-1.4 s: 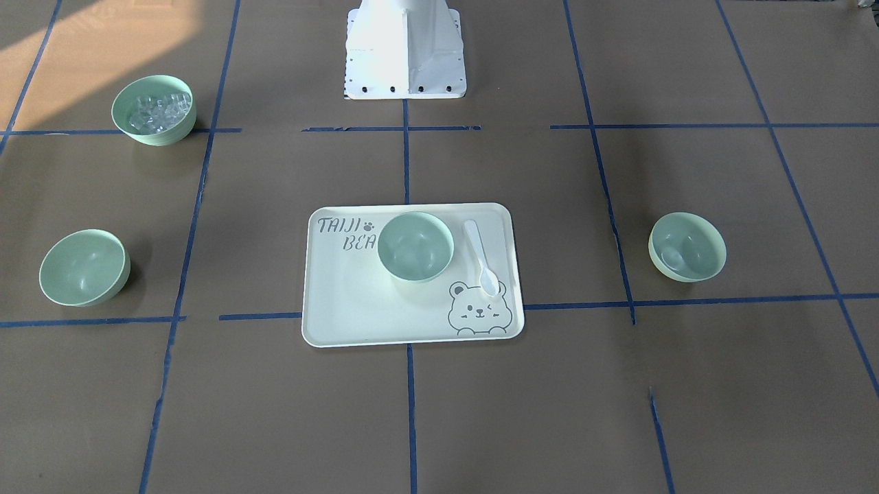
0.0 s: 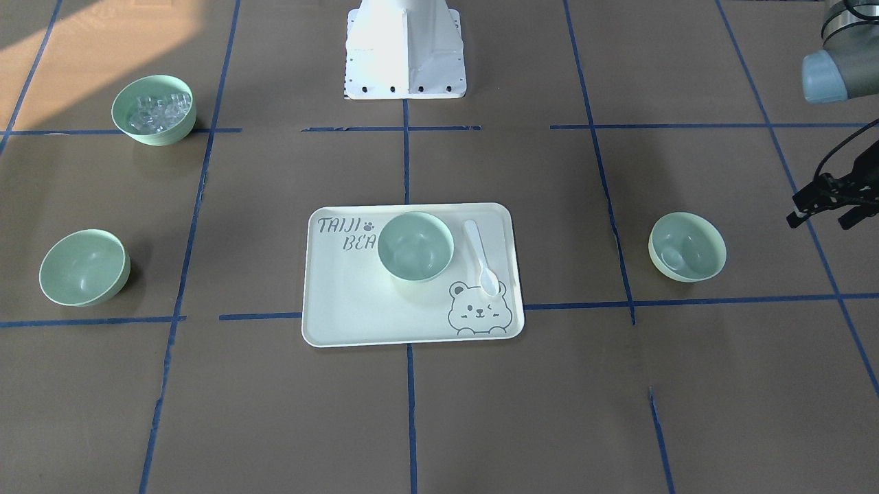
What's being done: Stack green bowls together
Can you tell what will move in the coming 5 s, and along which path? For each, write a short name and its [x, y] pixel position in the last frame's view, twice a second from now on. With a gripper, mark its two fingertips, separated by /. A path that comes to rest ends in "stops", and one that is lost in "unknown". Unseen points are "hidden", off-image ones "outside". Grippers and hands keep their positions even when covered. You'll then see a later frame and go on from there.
empty green bowl: [687, 247] [687, 247] [687, 247] [686, 247] [682, 244] [679, 241] [644, 241] [586, 243] [548, 237] [514, 230] [477, 225]
robot's left gripper: [840, 226]/[791, 224] [778, 236]/[733, 240] [744, 240]/[702, 244] [722, 241]/[693, 245] [711, 236]/[709, 236] [718, 228]/[715, 228] [669, 241]/[667, 242] [609, 230]/[607, 232] [590, 222]/[588, 223] [554, 216]/[552, 217] [507, 211]/[504, 212]
robot's right gripper: outside outside outside outside outside outside outside [32, 254]/outside [65, 266]/[18, 270] [76, 272]/[42, 275] [67, 272]/[65, 273]

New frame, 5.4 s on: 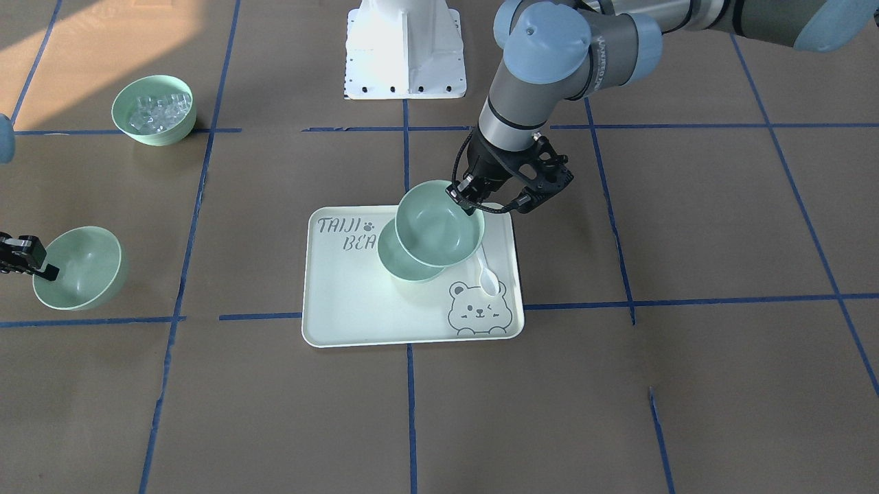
empty green bowl: [439, 224] [422, 231] [415, 237] stops
empty green bowl: [80, 268] [80, 270] [93, 274] [117, 282] [203, 267] [298, 250] [343, 242] [379, 235] [415, 229] [415, 236] [415, 239]
robot's left gripper: [471, 209]/[469, 211] [446, 220]/[444, 221] [450, 220]/[440, 225] [493, 206]/[454, 222] [573, 221]/[524, 237] [657, 235]/[603, 247] [754, 246]/[693, 255] [795, 247]/[732, 253] [797, 247]/[735, 254] [797, 247]/[735, 254] [818, 244]/[754, 249]
robot's right gripper: [56, 276]/[54, 276] [55, 279]/[53, 279] [58, 281]/[56, 281] [84, 288]/[82, 288] [174, 285]/[172, 286] [264, 261]/[262, 262] [340, 240]/[338, 241] [368, 236]/[365, 237] [377, 239]/[374, 239] [393, 234]/[354, 240] [319, 231]/[262, 240]

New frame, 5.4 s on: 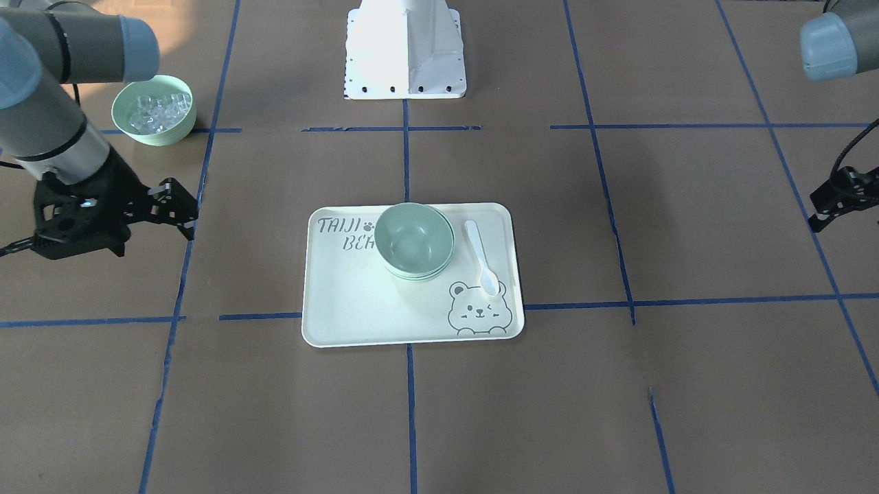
robot's left gripper: [878, 230]/[813, 228] outside outside outside outside outside outside stops
robot's right gripper: [194, 236]/[131, 250] [35, 226]/outside outside outside outside outside stops

